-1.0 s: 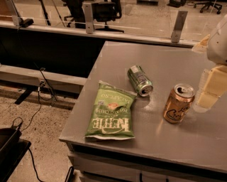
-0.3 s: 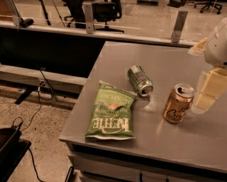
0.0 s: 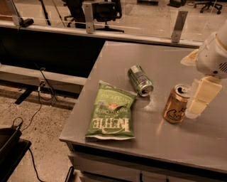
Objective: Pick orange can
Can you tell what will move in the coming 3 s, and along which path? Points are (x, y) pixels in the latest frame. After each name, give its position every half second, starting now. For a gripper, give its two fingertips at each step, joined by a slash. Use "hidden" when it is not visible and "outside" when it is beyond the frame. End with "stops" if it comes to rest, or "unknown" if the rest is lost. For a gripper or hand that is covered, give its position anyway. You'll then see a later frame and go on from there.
orange soda can: (179, 103) (179, 103) (178, 102) (180, 100) (186, 95) (185, 90) (184, 79)
robot gripper: (189, 116)/(182, 62) (180, 119)/(173, 76) (175, 117)/(168, 89) (175, 110)/(170, 87) (182, 102)/(177, 84) (181, 97)/(176, 78) (181, 86)/(176, 65)

